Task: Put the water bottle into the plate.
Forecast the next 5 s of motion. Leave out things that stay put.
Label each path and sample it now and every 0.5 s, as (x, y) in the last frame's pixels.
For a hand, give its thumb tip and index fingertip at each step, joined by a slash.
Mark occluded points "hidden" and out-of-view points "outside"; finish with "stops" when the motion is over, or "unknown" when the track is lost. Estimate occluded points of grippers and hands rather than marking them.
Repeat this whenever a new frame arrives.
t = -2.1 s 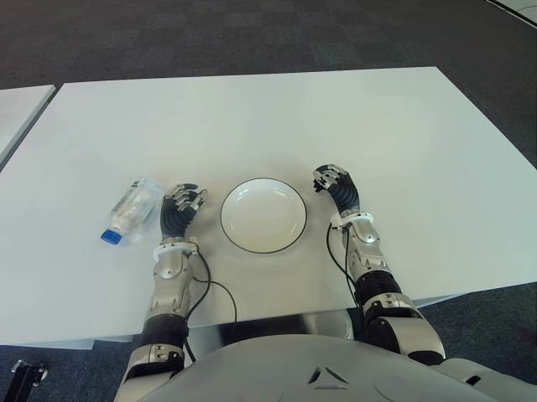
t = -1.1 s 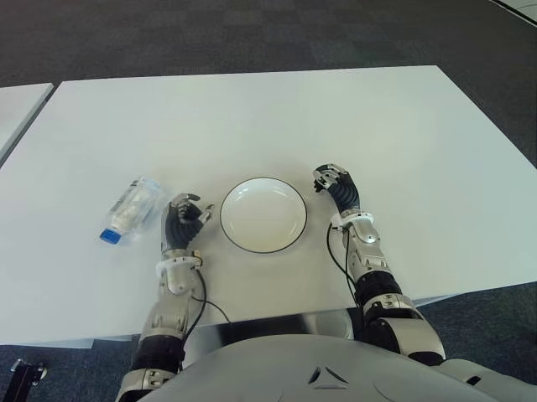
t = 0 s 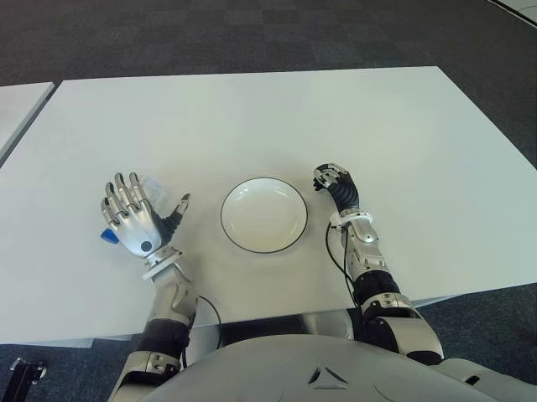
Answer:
clear water bottle with blue cap: (132, 210) (131, 209) (125, 202) (114, 192) (114, 187) (118, 187) (121, 188) (125, 186) (137, 183) (153, 181) (170, 172)
left robot hand: (188, 194)/(133, 173) (171, 197)/(115, 181) (161, 194)/(108, 178) (156, 187)/(107, 171) (155, 187)/(109, 167) (155, 188)/(115, 168) (155, 188)/(119, 170) (157, 187)/(123, 171) (168, 184)/(134, 169) (183, 181)/(151, 165) (200, 173)/(169, 155)

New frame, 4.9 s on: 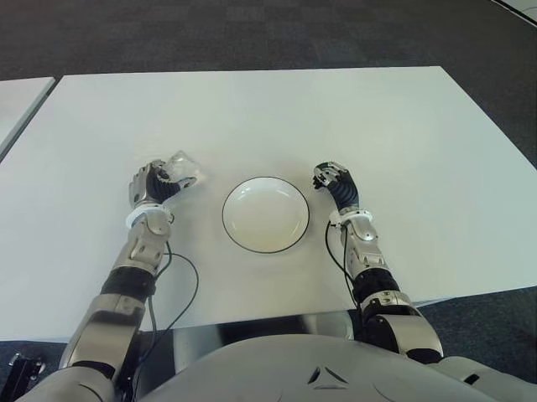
clear water bottle with blue cap: (165, 178) (189, 146) (229, 137) (261, 165) (274, 202) (281, 207) (281, 208) (274, 206) (270, 204) (266, 206) (262, 205)
left robot hand: (196, 179)/(164, 162) (219, 150)/(187, 124) (256, 150)/(230, 112) (283, 184)/(269, 145) (294, 224)/(284, 184) (299, 228)/(292, 189) (299, 227)/(292, 190) (295, 222)/(286, 185) (293, 218)/(283, 177) (290, 219)/(280, 168) (288, 215)/(274, 164)

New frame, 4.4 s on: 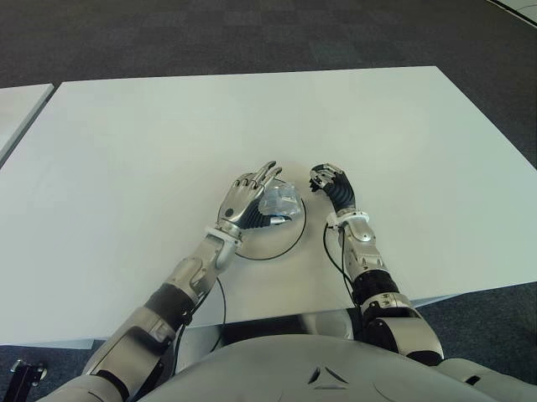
clear water bottle with blue cap: (267, 206) (263, 205) (258, 205) (256, 204) (255, 204) (254, 204) (255, 206) (258, 211) stops
left robot hand: (290, 219)/(281, 168) (289, 216)/(275, 165) (287, 212)/(268, 161) (285, 210)/(264, 159) (283, 209)/(262, 159) (281, 208)/(259, 158) (277, 205)/(253, 154) (274, 207)/(250, 152) (269, 205)/(246, 147) (262, 198)/(233, 143) (246, 192)/(214, 149)

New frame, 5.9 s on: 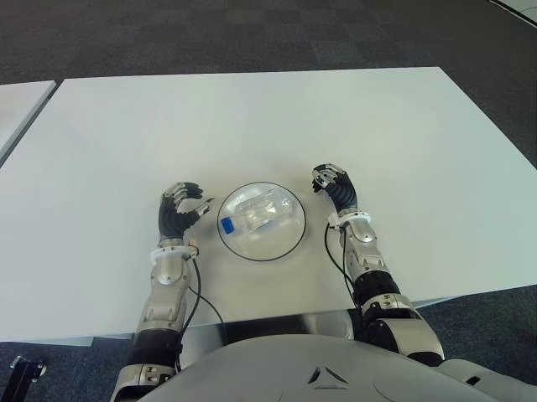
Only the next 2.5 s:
left robot hand: (214, 199)/(203, 191) (208, 195)/(199, 190) (203, 192)/(196, 188) (206, 191)/(199, 187) (208, 191)/(201, 186) (210, 190)/(202, 186)

